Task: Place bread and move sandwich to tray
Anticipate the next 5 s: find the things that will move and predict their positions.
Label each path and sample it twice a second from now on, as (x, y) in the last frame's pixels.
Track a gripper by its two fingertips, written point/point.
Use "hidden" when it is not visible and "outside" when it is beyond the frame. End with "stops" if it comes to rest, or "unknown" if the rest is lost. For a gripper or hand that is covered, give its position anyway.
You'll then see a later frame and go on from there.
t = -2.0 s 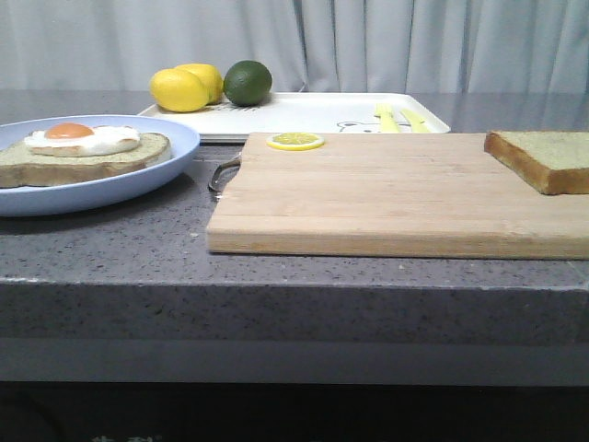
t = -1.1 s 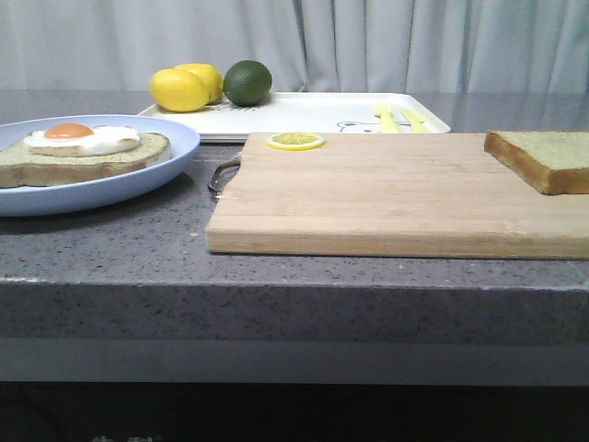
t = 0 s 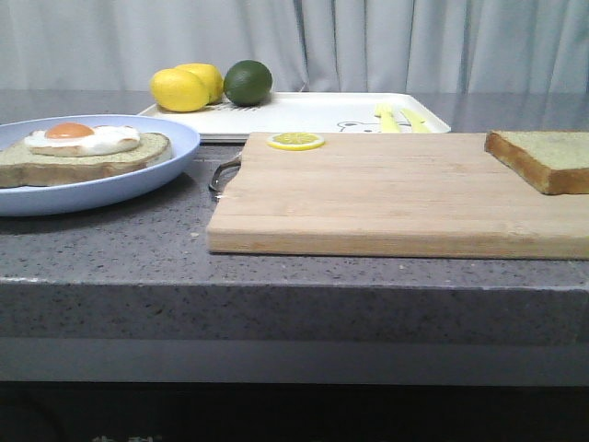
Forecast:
plain bread slice: (545, 160) (545, 160) (545, 160) (545, 160) (545, 160) (545, 160) (542, 160) (538, 159) (536, 131) (536, 83) hidden

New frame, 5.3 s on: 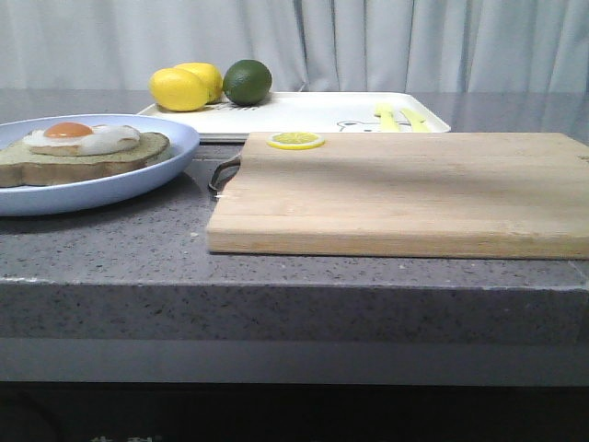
plain bread slice: hidden (50, 68) (59, 108) (66, 124) (66, 124) (66, 124) (66, 124) (66, 124) (66, 124) (66, 124) (68, 120)
right gripper: outside (90, 52)/(103, 67) (110, 80)/(120, 94) (130, 76)/(171, 124) outside outside outside outside outside outside outside

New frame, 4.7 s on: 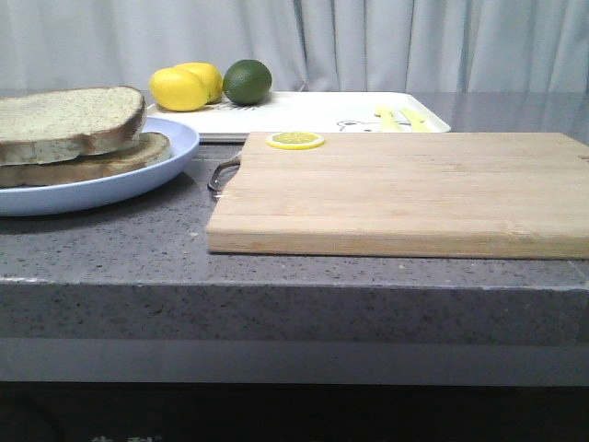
plain bread slice: (66, 124) (70, 117) (86, 95) (153, 19) (191, 44) (228, 69) (237, 82) stops
light blue plate: (85, 166) (88, 162) (103, 140) (166, 49) (199, 74) (232, 100) (239, 109) stops
bread slice with fried egg: (80, 157) (84, 154) (102, 134) (178, 44) (210, 68) (242, 92) (245, 101) hidden hidden hidden hidden
left gripper: outside outside outside (72, 32)/(55, 50) (114, 58)/(99, 74) (156, 85)/(144, 99) (167, 75)/(142, 96) (146, 42)/(110, 60) outside outside outside

